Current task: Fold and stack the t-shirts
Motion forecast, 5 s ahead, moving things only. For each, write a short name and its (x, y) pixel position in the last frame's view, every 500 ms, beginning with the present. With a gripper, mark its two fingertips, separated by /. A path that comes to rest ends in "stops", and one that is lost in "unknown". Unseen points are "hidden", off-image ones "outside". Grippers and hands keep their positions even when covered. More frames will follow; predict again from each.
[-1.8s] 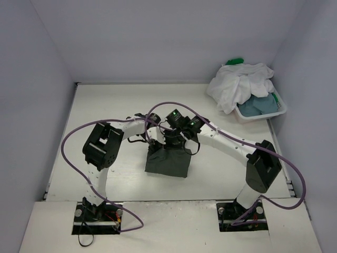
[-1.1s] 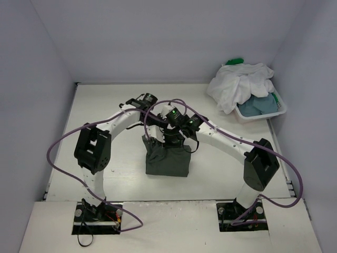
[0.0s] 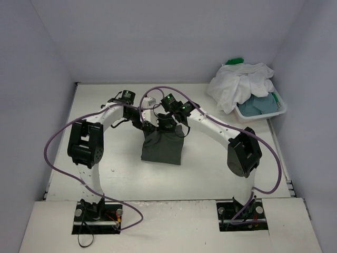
dark grey t-shirt: (163, 144) (163, 144) (164, 142) (165, 139) (164, 137) (161, 137) (157, 134) stops
left gripper: (151, 130)/(150, 131) (153, 131)/(152, 132) (155, 131)/(153, 133) (153, 132)/(152, 133) (147, 122)/(145, 124) (136, 111)/(132, 113) (132, 116)/(129, 118) (135, 118)/(131, 119) (137, 115)/(133, 117) (152, 122)/(148, 123) (157, 127)/(153, 128)
right gripper: (161, 130)/(163, 131) (162, 128)/(164, 129) (162, 126)/(164, 127) (162, 123)/(164, 124) (160, 122)/(162, 123) (154, 124)/(156, 125) (147, 122)/(149, 124) (143, 119)/(147, 123) (144, 116)/(153, 125) (165, 110)/(174, 120) (173, 112)/(182, 122)

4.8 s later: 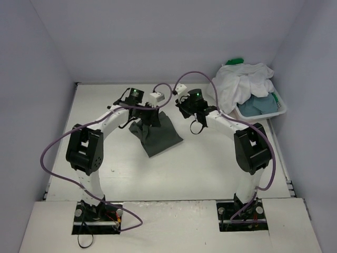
dark grey t-shirt: (157, 134) (157, 134) (157, 134) (156, 135) (155, 133) (150, 126) (137, 120) (128, 117) (118, 114) (111, 112) (107, 111)
left gripper: (161, 125)/(156, 126) (153, 129)/(148, 129) (146, 132)/(141, 132) (142, 134)/(140, 135) (144, 131)/(141, 131) (142, 122)/(140, 122) (133, 115)/(130, 115) (125, 112)/(123, 112) (118, 109)/(116, 109) (114, 108)/(111, 108) (114, 113)/(111, 113)
right gripper: (176, 106)/(185, 118) (169, 120)/(179, 127) (162, 134)/(172, 137) (162, 139)/(170, 141) (170, 131)/(179, 134) (193, 111)/(203, 118) (209, 110)/(219, 119) (209, 112)/(220, 122) (210, 114)/(221, 124) (210, 116)/(222, 126) (211, 118)/(223, 127)

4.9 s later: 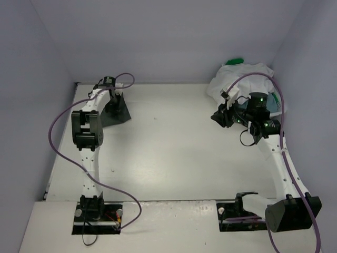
dark grey t-shirt: (111, 111) (93, 111) (87, 110) stops
white t-shirt: (239, 85) (239, 85) (239, 85) (239, 85) (239, 85) (235, 90) (225, 102) (188, 136) (186, 146) stops
left gripper: (117, 113)/(115, 113) (103, 112)/(100, 112) (98, 111)/(95, 111) (107, 97)/(94, 96) (111, 110)/(98, 109) (113, 118)/(100, 117) (113, 122)/(101, 121) (116, 130)/(104, 129) (122, 134)/(111, 132) (127, 139)/(116, 136) (128, 140)/(117, 137)
right gripper: (211, 118)/(223, 127) (210, 118)/(223, 128) (209, 119)/(221, 129) (214, 100)/(221, 116) (218, 99)/(224, 111) (215, 94)/(219, 101) (205, 88)/(207, 91) (192, 103)/(194, 105) (196, 105)/(207, 119) (182, 125)/(198, 137) (177, 139)/(194, 149)

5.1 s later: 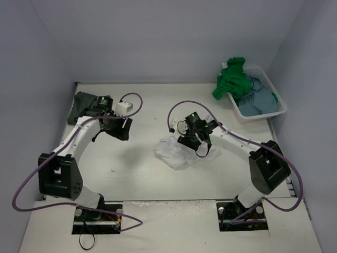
white t-shirt: (187, 147) (187, 147) (187, 147) (187, 147) (189, 142) (198, 138) stops
left gripper: (128, 140)/(117, 137) (127, 141)/(117, 138) (127, 141)/(117, 138) (130, 142)/(120, 139) (155, 140)/(146, 141) (169, 130)/(160, 132) (186, 118)/(177, 121) (197, 122)/(186, 125) (201, 121)/(189, 124) (205, 119)/(192, 123) (210, 115)/(198, 119)
right gripper: (177, 141)/(195, 150) (177, 142)/(192, 149) (181, 143)/(186, 146) (183, 130)/(185, 132) (204, 106)/(206, 108) (216, 103)/(218, 105) (219, 104)/(221, 106) (220, 104)/(223, 106) (219, 105)/(221, 107) (216, 105)/(218, 107) (213, 105)/(216, 108)

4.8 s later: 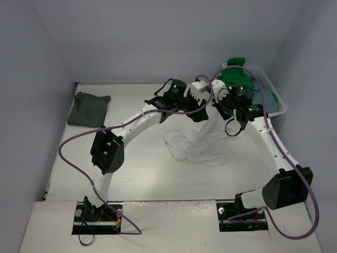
white t-shirt: (200, 140) (200, 139) (200, 139) (201, 139) (200, 139) (185, 124) (153, 112) (149, 113) (147, 113) (144, 113) (147, 110)
left gripper: (209, 118)/(195, 122) (214, 110)/(203, 115) (214, 110)/(208, 112) (216, 111)/(213, 112) (213, 113)/(210, 115) (179, 80)/(177, 83) (157, 69)/(155, 73) (151, 69)/(149, 73) (145, 69)/(143, 73) (140, 69)/(138, 73) (121, 68)/(120, 72)
right gripper: (213, 104)/(216, 107) (213, 106)/(216, 110) (215, 106)/(219, 112) (215, 106)/(222, 115) (209, 111)/(219, 122) (203, 120)/(215, 131) (188, 126)/(199, 141) (174, 120)/(182, 136) (160, 115)/(166, 128) (155, 122)/(159, 128) (175, 106)/(177, 109)

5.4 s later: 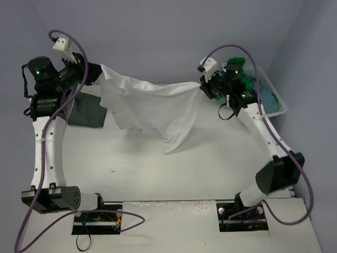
white t-shirt: (152, 106) (155, 123) (156, 140) (152, 159) (155, 151) (157, 146) (159, 143) (162, 139) (163, 138) stops
left gripper: (102, 66)/(101, 71) (86, 96)/(85, 101) (76, 116)/(74, 121) (96, 93)/(94, 96) (119, 100)/(117, 102) (131, 104)/(128, 105) (130, 104)/(127, 105) (130, 103)/(127, 104) (131, 102)/(127, 102) (131, 99)/(125, 99) (131, 97)/(123, 96)
right gripper: (200, 84)/(201, 87) (227, 90)/(227, 93) (244, 96)/(244, 99) (221, 105)/(222, 108) (207, 108)/(209, 110) (198, 108)/(200, 110) (197, 105)/(199, 107) (198, 103)/(200, 105) (200, 99)/(203, 103) (203, 90)/(208, 97) (206, 80)/(213, 91)

